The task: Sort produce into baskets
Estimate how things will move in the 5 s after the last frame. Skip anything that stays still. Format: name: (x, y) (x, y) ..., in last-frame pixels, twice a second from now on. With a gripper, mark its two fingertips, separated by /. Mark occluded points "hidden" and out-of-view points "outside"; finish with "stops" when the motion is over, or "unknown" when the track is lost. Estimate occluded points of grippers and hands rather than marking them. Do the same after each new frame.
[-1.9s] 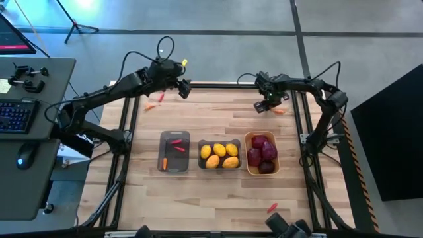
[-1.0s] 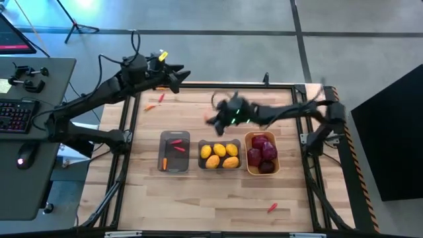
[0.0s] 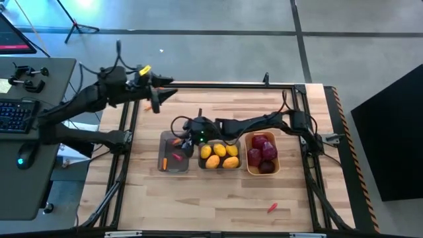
red chili pepper: (272, 208) (272, 208) (272, 208) hidden hidden hidden (272, 212) hidden hidden hidden (173, 143)
robot's left gripper: (175, 80)/(178, 89) (169, 94)/(174, 102) (178, 97)/(183, 103) (182, 95)/(186, 101) (182, 95)/(187, 101) (182, 97)/(187, 102) (182, 98)/(186, 103) (182, 98)/(187, 104) (183, 101)/(188, 106) stops
robot's right gripper: (175, 145)/(179, 138) (206, 152)/(210, 142) (256, 197)/(264, 193) (270, 216)/(281, 213) (267, 208)/(278, 207) (264, 210)/(275, 209) (260, 205)/(267, 203) (267, 212)/(275, 210) (261, 204)/(262, 204) (221, 155)/(221, 155) (180, 143)/(180, 143)

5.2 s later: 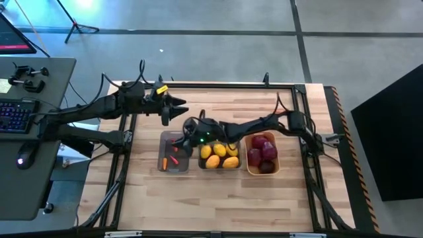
red chili pepper: (173, 143) (171, 155) stops
orange chili pepper: hidden hidden hidden (149, 108) (149, 108) (151, 110) (153, 112) hidden (177, 160) stops
robot's left gripper: (186, 102)/(188, 108) (179, 100)/(182, 108) (167, 94)/(175, 99) (144, 102)/(153, 107) (145, 105)/(152, 110) (150, 111)/(153, 113) (159, 109)/(159, 109) (170, 136)/(170, 136) (173, 148)/(178, 150) (178, 120)/(185, 123) (176, 104)/(181, 110)
robot's right gripper: (173, 145)/(173, 143) (191, 153)/(192, 145) (234, 136)/(235, 129) (235, 128)/(236, 122) (234, 122)/(236, 117) (234, 121)/(237, 115) (236, 122)/(238, 116) (239, 122)/(242, 116) (240, 121)/(243, 114) (266, 106)/(274, 106) (277, 107)/(284, 112)

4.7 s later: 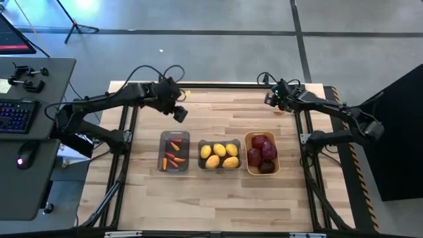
orange chili pepper: (279, 112) (279, 112) hidden hidden (210, 122) (180, 143) (180, 152) stops
robot's left gripper: (178, 111)/(185, 115) (175, 101)/(180, 107) (171, 94)/(175, 100) (170, 79)/(175, 85) (185, 88)/(188, 94) (189, 94)/(192, 98) (175, 88)/(179, 92) (165, 92)/(172, 94) (157, 94)/(164, 97) (159, 95)/(165, 98) (166, 95)/(166, 95)
robot's right gripper: (272, 103)/(280, 106) (278, 110)/(284, 115) (278, 113)/(281, 116) (251, 92)/(252, 92) (212, 123)/(212, 123) (177, 144)/(177, 144) (175, 139)/(177, 133) (204, 116)/(208, 109) (221, 126)/(225, 121) (223, 137)/(228, 131) (224, 131)/(229, 125)

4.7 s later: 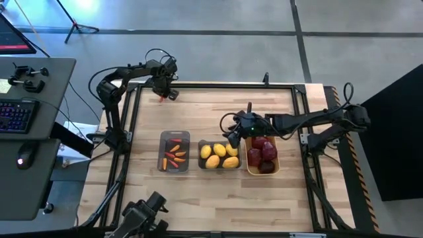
red chili pepper: (161, 98) hidden hidden hidden hidden hidden (173, 155) stops
robot's left gripper: (161, 97)/(164, 99) (171, 92)/(171, 92) (169, 147)/(170, 147) (176, 131)/(180, 135) (161, 75)/(167, 80) (159, 83)/(160, 84) (160, 87)/(160, 87) (157, 85)/(157, 85) (155, 90)/(155, 90) (157, 90)/(157, 90) (161, 92)/(161, 92)
robot's right gripper: (223, 135)/(228, 129) (226, 128)/(231, 122) (232, 127)/(238, 119) (232, 126)/(237, 119) (230, 126)/(236, 120) (229, 132)/(235, 127) stops

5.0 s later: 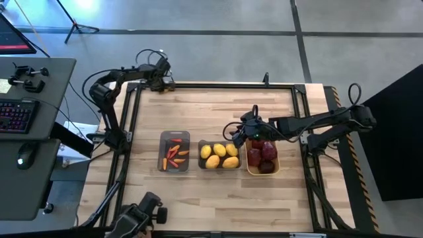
orange chili pepper: (165, 90) (167, 91) (170, 93) (172, 94) (172, 94) hidden hidden (180, 141) (186, 145) stops
robot's left gripper: (161, 92)/(161, 92) (171, 99)/(171, 99) (173, 86)/(173, 86) (168, 90)/(173, 91) (169, 92)/(176, 95) (174, 95)/(174, 95) (174, 125)/(174, 126) (173, 139)/(174, 143) (185, 126)/(185, 131) (180, 127)/(180, 128) (171, 128)/(171, 128)
robot's right gripper: (230, 132)/(236, 127) (231, 130)/(237, 125) (231, 127)/(237, 122) (231, 126)/(238, 122) (231, 126)/(238, 122) (231, 126)/(238, 122) (231, 125)/(238, 121) (228, 128)/(234, 125) (249, 135)/(253, 129) (263, 136)/(265, 132) (261, 143)/(261, 143)

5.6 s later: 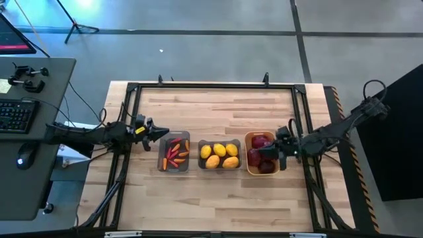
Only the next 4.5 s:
robot's right gripper: (257, 150)/(257, 150) (263, 138)/(263, 138) (271, 138)/(271, 138) (266, 139)/(266, 139) stops

